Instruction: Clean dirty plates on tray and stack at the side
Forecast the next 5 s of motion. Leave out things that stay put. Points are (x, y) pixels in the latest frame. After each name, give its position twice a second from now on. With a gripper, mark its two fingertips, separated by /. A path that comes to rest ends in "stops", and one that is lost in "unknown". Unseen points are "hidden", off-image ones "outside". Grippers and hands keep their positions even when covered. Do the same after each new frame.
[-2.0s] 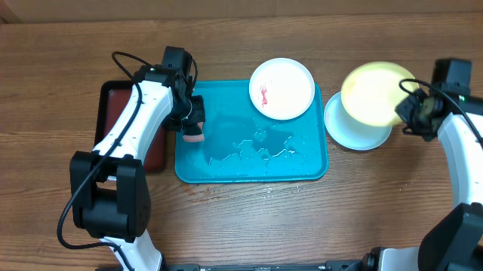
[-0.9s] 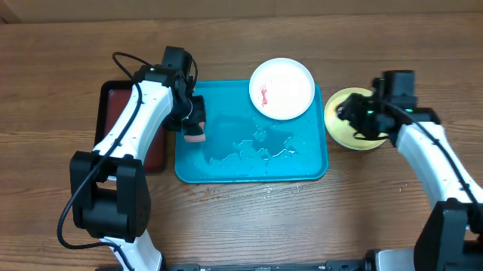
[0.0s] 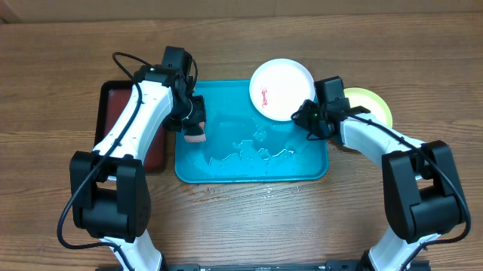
white plate: (282, 90) (259, 119) (249, 128) (249, 127) (245, 121) (244, 129) stops
pink and green sponge: (195, 130) (195, 130) (195, 130) (195, 130) (195, 130) (200, 129) (201, 128) (201, 127) (214, 130) (219, 131) (224, 134)
robot's left gripper: (195, 125)/(195, 125) (195, 125)/(195, 125) (195, 125)/(195, 125) (195, 125)/(195, 125) (195, 124)/(196, 124) (200, 124)/(200, 124) (201, 122)/(201, 122) (201, 122)/(201, 122) (217, 125)/(217, 125) (218, 125)/(218, 125) (221, 134)/(221, 134)
robot's right gripper: (297, 116)/(306, 121) (286, 136)/(286, 136) (268, 128)/(281, 132) (271, 116)/(282, 118) (277, 119)/(277, 119) (275, 142)/(276, 142) (270, 130)/(281, 131) (279, 130)/(279, 130) (276, 133)/(276, 133) stops

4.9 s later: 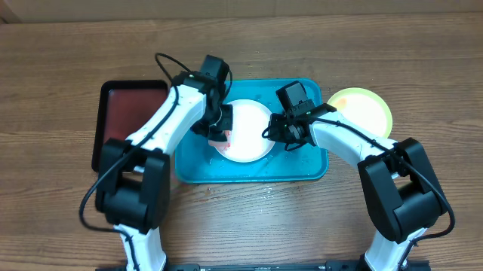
white plate: (243, 131) (243, 131) (242, 131) (241, 132) (241, 132) (241, 132) (240, 132) (240, 133) (243, 131) (258, 118) (270, 105)
pink and green sponge: (220, 133) (238, 137) (233, 135) (224, 132) (248, 132) (235, 125) (229, 127) (223, 129) (196, 113) (187, 104) (189, 110)
robot's left gripper: (220, 131)/(220, 131) (237, 138)/(237, 138) (235, 125)/(236, 125) (222, 129)/(222, 129) (248, 132)/(248, 132) (228, 122)/(228, 122) (242, 143)/(242, 143) (246, 129)/(246, 129) (187, 102)/(187, 101) (187, 99)/(187, 99) (189, 108)/(189, 108)
robot's right gripper: (276, 133)/(276, 133) (276, 133)/(276, 133) (276, 133)/(276, 133) (275, 133)/(275, 133) (275, 133)/(275, 133) (275, 134)/(275, 134) (274, 134)/(274, 134) (274, 134)/(274, 134) (275, 137)/(275, 137) (300, 114)/(300, 114) (310, 109)/(310, 109)

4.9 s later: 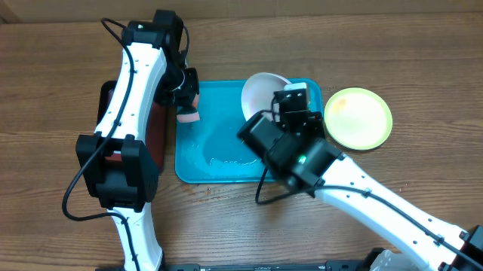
white plate: (270, 105) (268, 108) (265, 111) (258, 130) (254, 136) (253, 135) (251, 133) (251, 133) (252, 132) (250, 128) (250, 128)
pink and green sponge: (189, 109) (191, 112) (192, 115) (201, 113) (208, 113) (214, 114) (222, 118) (226, 133) (241, 141) (232, 132) (238, 125)
robot's left gripper: (189, 105)/(189, 105) (190, 113)/(190, 113) (193, 112)/(193, 112) (198, 109)/(198, 109) (210, 109)/(210, 109) (212, 108)/(213, 108) (224, 112)/(224, 112) (227, 131)/(227, 131) (244, 147)/(244, 147) (224, 124)/(224, 124) (246, 136)/(246, 136)
robot's right gripper: (310, 112)/(310, 112) (318, 102)/(318, 102) (301, 123)/(301, 123) (276, 139)/(291, 143) (286, 125)/(299, 126) (284, 134)/(288, 134) (284, 135)/(284, 135) stops

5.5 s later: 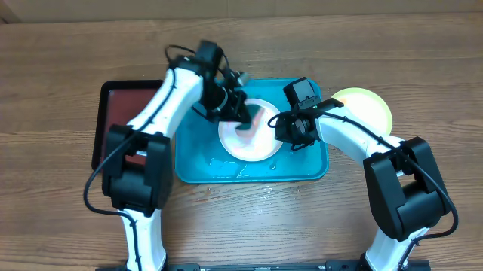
white plate: (251, 129) (265, 124) (275, 112) (304, 105) (334, 97) (367, 105) (366, 111) stops
pink and green sponge: (249, 120) (220, 111) (200, 105) (200, 107) (199, 109) (191, 108) (166, 111) (143, 124) (136, 140) (140, 146) (139, 145)
robot's left gripper: (247, 118)/(247, 118) (205, 103)/(205, 103) (200, 101)/(201, 101) (200, 102)/(200, 102) (199, 105)/(200, 105) (194, 105)/(194, 104) (162, 100)/(162, 100) (128, 121)/(129, 121) (128, 135)/(128, 135) (130, 147)/(145, 142) (123, 106)/(159, 90)
robot's right gripper: (284, 136)/(284, 136) (305, 131)/(305, 131) (314, 120)/(314, 120) (322, 114)/(322, 114) (357, 115)/(357, 115) (401, 127)/(401, 127) (380, 139)/(384, 142) (389, 120)/(395, 126) (373, 119)/(380, 124) (344, 122)/(350, 125) (350, 110)/(367, 115)

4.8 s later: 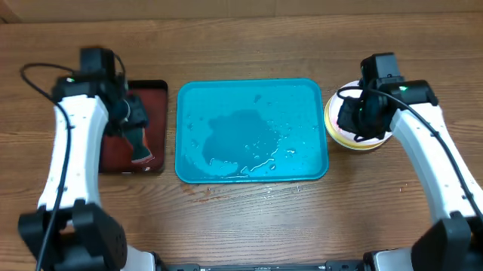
robot's left gripper: (127, 125)/(144, 118) (133, 98)/(167, 83) (130, 99)/(165, 83) (130, 99)/(165, 83) (130, 99)/(164, 83) (130, 99)/(164, 83) (130, 99)/(164, 83) (128, 99)/(164, 84) (100, 107)/(153, 103) (114, 134)/(161, 133) (124, 153)/(166, 151)
robot's right gripper: (345, 124)/(350, 125) (359, 98)/(403, 110) (347, 112)/(384, 125) (357, 105)/(396, 117) (371, 125)/(404, 132) (356, 148)/(387, 154) stops

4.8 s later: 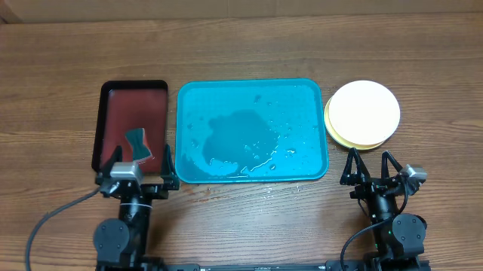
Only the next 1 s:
robot's left gripper: (121, 147)/(165, 146) (130, 160)/(171, 159) (130, 160)/(171, 159)

